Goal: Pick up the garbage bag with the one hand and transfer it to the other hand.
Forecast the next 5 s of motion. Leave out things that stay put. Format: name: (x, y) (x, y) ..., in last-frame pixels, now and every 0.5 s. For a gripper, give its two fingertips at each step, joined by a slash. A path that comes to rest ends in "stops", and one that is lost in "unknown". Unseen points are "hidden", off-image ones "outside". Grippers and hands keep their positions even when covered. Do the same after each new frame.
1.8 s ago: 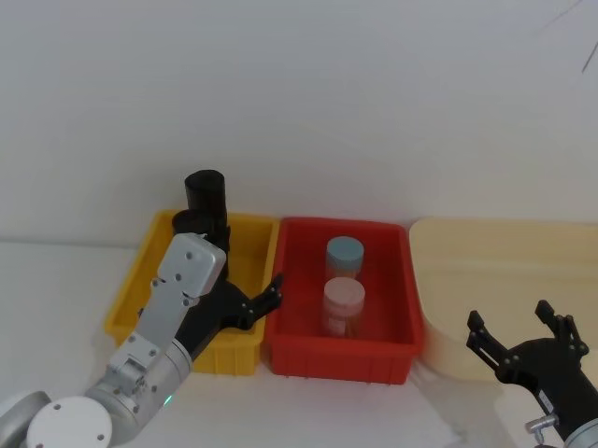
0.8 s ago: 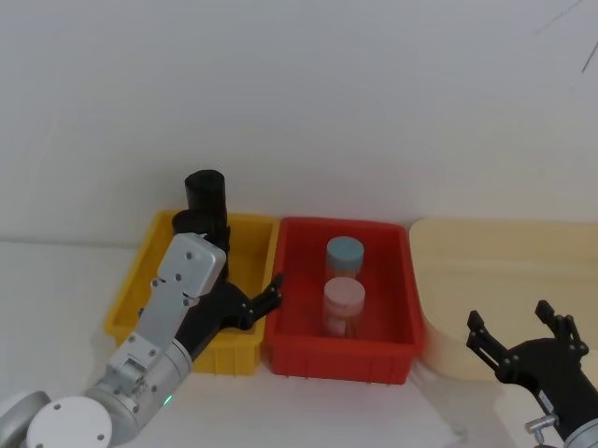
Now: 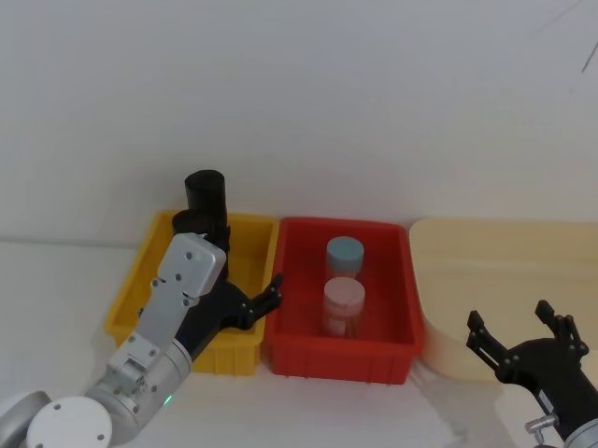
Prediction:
robot's right gripper: (471, 316)/(537, 304) (471, 316)/(537, 304) (472, 316)/(537, 304) (463, 318)/(527, 303) (423, 326)/(481, 302) (369, 335)/(419, 302) (344, 322)/(390, 288) (333, 318)/(377, 282) (328, 314)/(371, 277) (321, 311)/(362, 274) (316, 310)/(353, 277)

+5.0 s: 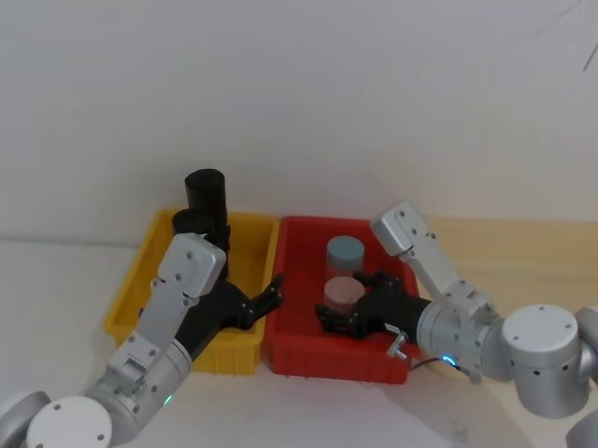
pink-lidded toothpick jar: (343, 308) (343, 306) (369, 269) (429, 249) (490, 229) (501, 299) stops
robot's left gripper: (227, 238)/(282, 273) (227, 238)/(282, 273) (227, 238)/(282, 273) (227, 238)/(282, 273) (227, 238)/(282, 273) (227, 238)/(282, 273) (227, 238)/(282, 273) (240, 244)/(293, 281) (245, 270)/(297, 309) (199, 269)/(256, 303) (151, 252)/(211, 279)
robot's right gripper: (316, 310)/(353, 277) (319, 305)/(347, 279) (345, 263)/(375, 238) (406, 204)/(441, 180) (469, 208)/(506, 187) (490, 237)/(539, 211) (497, 245)/(549, 218) stops

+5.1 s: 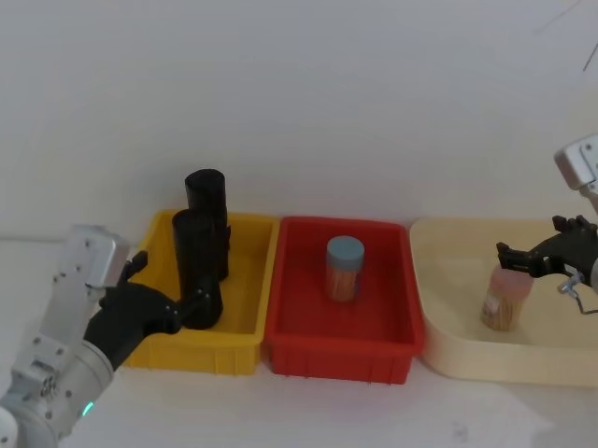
black garbage bag roll: (198, 269) (198, 269) (198, 269) (205, 271) (220, 262) (248, 240) (275, 217) (304, 201) (324, 193) (334, 190) (341, 189)
robot's left gripper: (148, 249)/(208, 275) (157, 239)/(213, 261) (185, 242)/(236, 263) (207, 247)/(239, 261) (216, 242)/(237, 252) (235, 195)/(255, 203) (269, 181)/(289, 189) (316, 181)/(334, 190) (334, 173)/(352, 183) (343, 170)/(362, 179) (350, 169)/(369, 177)
robot's right gripper: (499, 248)/(552, 221) (499, 248)/(552, 221) (499, 248)/(552, 221) (499, 248)/(552, 221) (499, 248)/(552, 221) (499, 248)/(552, 221) (499, 248)/(552, 221) (498, 249)/(549, 221) (476, 252)/(523, 224) (453, 255)/(496, 225) (433, 257)/(474, 226)

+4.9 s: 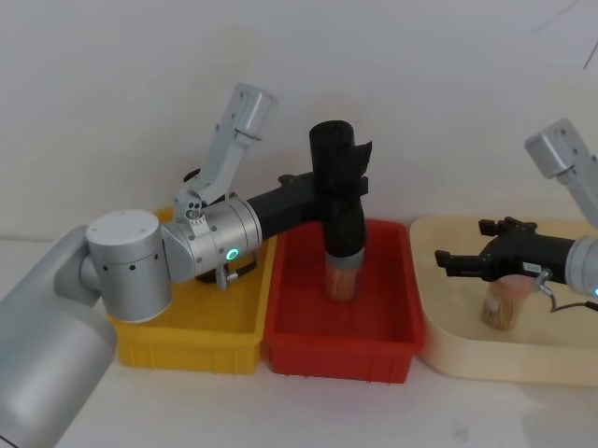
black garbage bag roll: (339, 188) (348, 193) (347, 189) (347, 184) (352, 180) (356, 175) (359, 173) (361, 171) stops
robot's left gripper: (349, 168)/(367, 177) (357, 175)/(376, 183) (349, 170)/(367, 180) (353, 164)/(372, 173) (360, 160)/(379, 168) (363, 156)/(382, 163) (367, 151)/(386, 158) (370, 150)/(389, 155) (371, 150)/(390, 155) stops
robot's right gripper: (438, 257)/(479, 226) (414, 253)/(453, 221) (403, 251)/(441, 219) (397, 250)/(434, 217) (384, 242)/(422, 208) (371, 237)/(408, 203) (360, 233)/(398, 199) (355, 230)/(393, 198) (345, 225)/(383, 194) (338, 218)/(372, 192) (343, 212)/(363, 196)

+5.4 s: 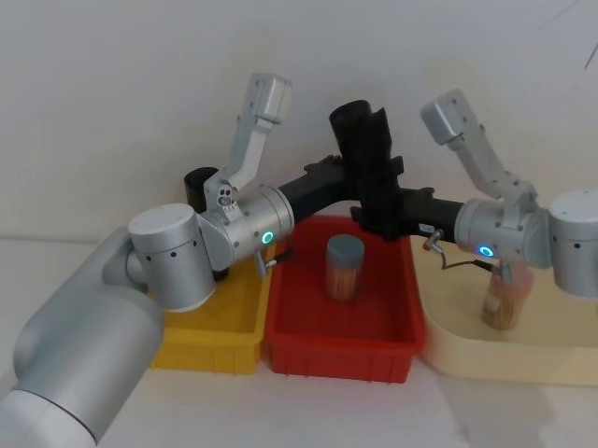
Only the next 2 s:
black garbage bag roll: (370, 166) (420, 174) (471, 189) (521, 205) (562, 217)
robot's right gripper: (353, 212)/(374, 197) (404, 216)/(427, 204) (472, 205)/(498, 194) (536, 229)/(564, 218) (557, 252)/outside

